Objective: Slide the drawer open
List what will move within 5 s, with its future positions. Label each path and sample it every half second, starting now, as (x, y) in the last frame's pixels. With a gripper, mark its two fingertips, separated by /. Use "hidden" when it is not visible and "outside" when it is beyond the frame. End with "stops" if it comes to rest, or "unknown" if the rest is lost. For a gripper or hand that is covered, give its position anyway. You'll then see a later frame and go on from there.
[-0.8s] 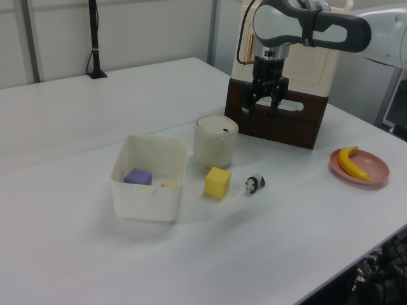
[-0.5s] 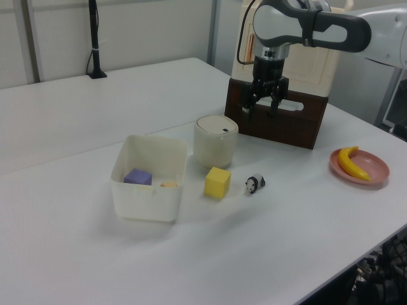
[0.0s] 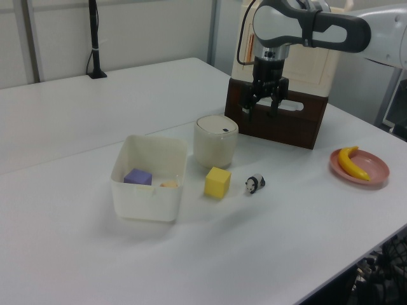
dark brown drawer with white handle: (275, 103) (275, 103) (275, 103) (275, 103) (275, 103) (275, 103) (275, 103) (274, 106) (273, 110) (272, 113) (272, 113)
gripper: (271, 115)/(247, 120) (271, 118)/(247, 123) (271, 121)/(248, 127) (269, 118)/(249, 125) (278, 107)/(265, 119) (277, 103)/(264, 114) (281, 101)/(268, 112) (276, 106)/(263, 118) (263, 118)/(251, 129) (248, 112)/(235, 124) (255, 112)/(233, 121)

